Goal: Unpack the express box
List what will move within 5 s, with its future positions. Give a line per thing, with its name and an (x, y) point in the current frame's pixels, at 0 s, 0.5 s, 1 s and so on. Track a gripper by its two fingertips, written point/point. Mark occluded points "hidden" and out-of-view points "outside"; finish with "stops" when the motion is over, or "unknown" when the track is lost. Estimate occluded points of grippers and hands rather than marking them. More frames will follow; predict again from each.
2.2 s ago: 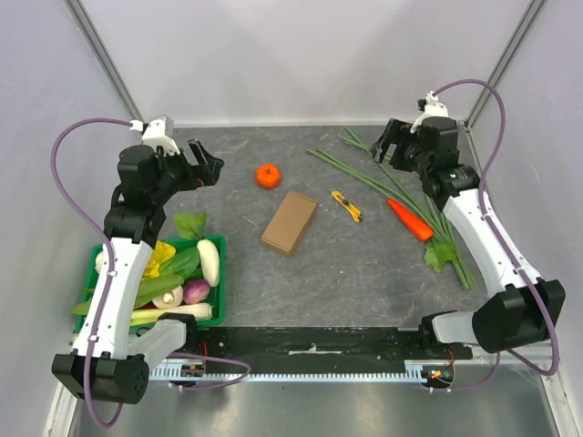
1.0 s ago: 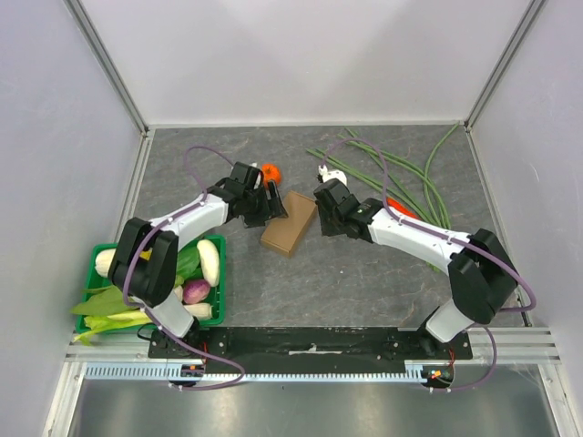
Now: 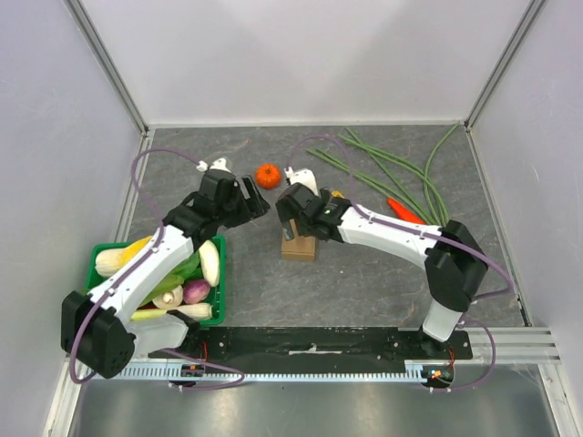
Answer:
brown cardboard box: (300, 229) (300, 229) (304, 229) (315, 224) (319, 225) (323, 226) (323, 226) (324, 226) (316, 227) (292, 228) (291, 230)
robot's left gripper: (245, 216)/(268, 206) (219, 217)/(245, 206) (218, 219)/(245, 209) (242, 228)/(265, 221) (257, 230)/(278, 223) (262, 226)/(283, 218) (255, 216)/(279, 208) (248, 216)/(273, 209) (246, 217)/(271, 210) (240, 218)/(266, 211) (233, 220)/(261, 214)
robot's right gripper: (292, 228)/(322, 219) (282, 235)/(311, 228) (288, 239)/(313, 231) (304, 233)/(325, 229) (317, 233)/(329, 234) (330, 229)/(341, 234) (333, 188)/(359, 192) (309, 222)/(338, 216) (313, 230)/(330, 227) (277, 230)/(292, 229) (283, 228)/(305, 229)

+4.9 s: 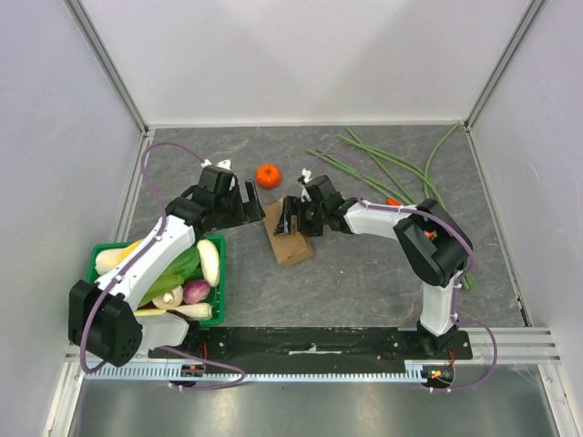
brown cardboard box: (288, 232) (301, 225) (297, 227) (291, 230) stops
yellow utility knife: hidden hidden (346, 206) hidden hidden (346, 206) (346, 206) (344, 209) (328, 214) (305, 219) (299, 222)
robot's left gripper: (235, 221)/(263, 214) (226, 214)/(255, 208) (245, 218)/(267, 212) (258, 236)/(277, 229) (257, 241)/(277, 233) (250, 219)/(273, 212) (248, 221)/(271, 215) (249, 217)/(272, 212) (256, 211)/(278, 206) (272, 210)/(291, 202) (283, 212)/(294, 206)
robot's right gripper: (276, 233)/(297, 234) (300, 217)/(325, 214) (304, 220)/(316, 218) (297, 232)/(313, 229) (315, 208)/(343, 202) (330, 202)/(356, 193) (341, 204)/(359, 199) (345, 206)/(345, 206) (336, 209)/(336, 209) (304, 213)/(304, 213) (297, 218)/(297, 218)

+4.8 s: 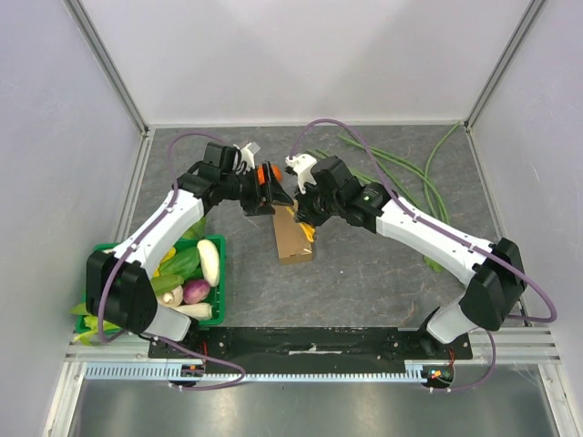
yellow utility knife: (300, 222) (298, 222) (298, 201) (288, 159) (288, 133) (286, 139) (279, 144) (276, 144) (276, 145) stops
robot's left gripper: (276, 211)/(292, 203) (289, 208)/(291, 206) (289, 192)/(289, 192) (278, 154)/(278, 154) (272, 128)/(272, 128) (269, 136)/(269, 136) (263, 145)/(263, 145) (260, 144)/(260, 144) (260, 146)/(260, 146) (260, 153)/(260, 153) (259, 151)/(259, 151)
robot's right gripper: (299, 216)/(299, 216) (297, 218)/(297, 218) (287, 215)/(312, 196) (299, 157)/(327, 154) (297, 141)/(307, 130) (283, 150)/(286, 140) (278, 145)/(280, 140) (273, 148)/(275, 142) (274, 146)/(274, 146) (273, 149)/(275, 145) (271, 153)/(274, 147)

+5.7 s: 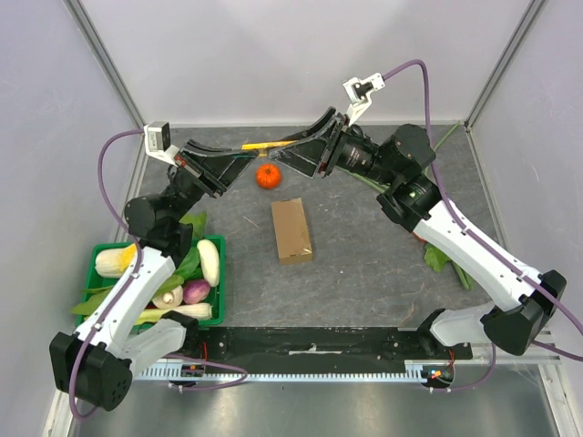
yellow utility knife: (271, 147) (268, 147) (267, 148) (266, 151) (296, 166) (320, 190) (321, 206) hidden hidden hidden hidden
robot's left gripper: (256, 149)/(256, 149) (252, 148)/(252, 148) (252, 152)/(252, 152) (251, 154)/(251, 154) (249, 167)/(258, 163) (261, 224)/(278, 211) (267, 244)/(283, 232) (274, 240)/(283, 233) (279, 234)/(285, 230) stops
robot's right gripper: (269, 154)/(272, 145) (266, 151)/(268, 146) (262, 153)/(264, 148) (263, 150)/(263, 150) (293, 153)/(294, 153) (319, 195)/(320, 195) (311, 203)/(312, 203) (312, 206)/(313, 206) stops

